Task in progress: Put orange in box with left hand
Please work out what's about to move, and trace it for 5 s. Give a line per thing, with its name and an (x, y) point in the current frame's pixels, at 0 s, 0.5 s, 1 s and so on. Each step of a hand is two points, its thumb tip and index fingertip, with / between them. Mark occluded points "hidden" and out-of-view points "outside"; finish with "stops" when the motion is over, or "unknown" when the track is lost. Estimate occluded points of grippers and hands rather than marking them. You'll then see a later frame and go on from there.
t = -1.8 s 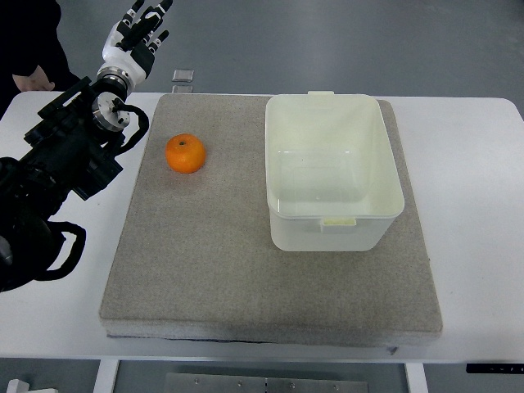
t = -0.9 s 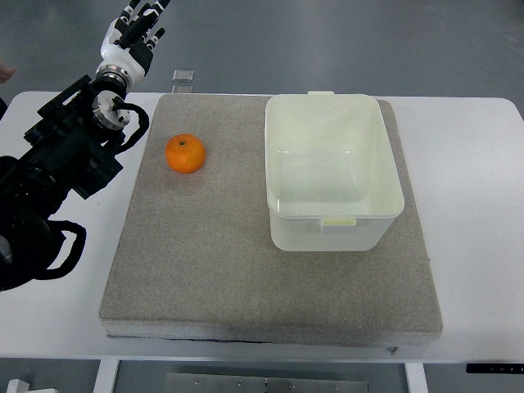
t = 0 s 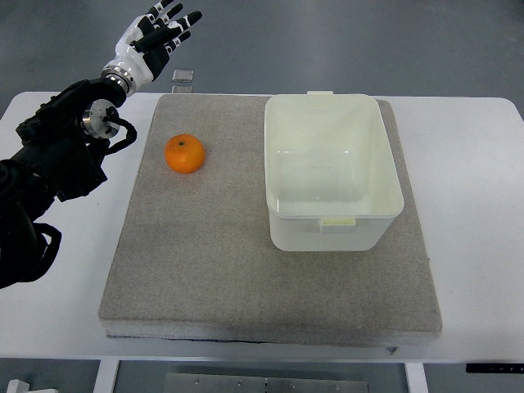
black and white robot hand: (200, 15)/(171, 0) (204, 56)/(193, 29) (209, 97)/(214, 58) (200, 136)/(224, 91) (173, 163)/(214, 123) (163, 174)/(205, 136) (168, 176)/(208, 139) (175, 179)/(214, 143) (177, 181)/(213, 149) (179, 176)/(209, 154) (184, 166)/(210, 144)

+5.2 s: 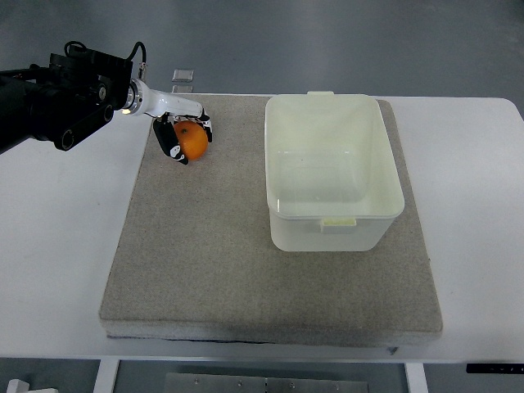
orange: (188, 141) (231, 97) (266, 82) (294, 81) (308, 104) (322, 127) (327, 140) (325, 147) (311, 221) (304, 230) (300, 234)
black and white robot hand: (186, 162)/(210, 140) (237, 116)/(254, 86) (273, 99)/(290, 67) (301, 97)/(319, 65) (313, 121)/(335, 90) (325, 145)/(350, 115) (329, 158)/(356, 129) (330, 151)/(356, 116) (328, 155)/(360, 99) outside (210, 0)/(167, 0)

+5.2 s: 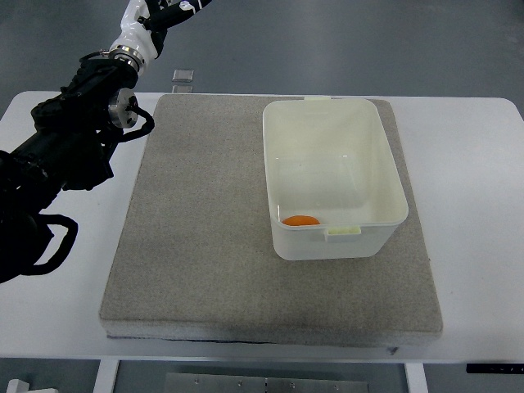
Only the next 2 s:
black and white robot hand: (210, 0)/(167, 0) (188, 0)/(148, 0) (166, 0)/(129, 0) (157, 0)/(123, 0) (159, 16)/(133, 22)

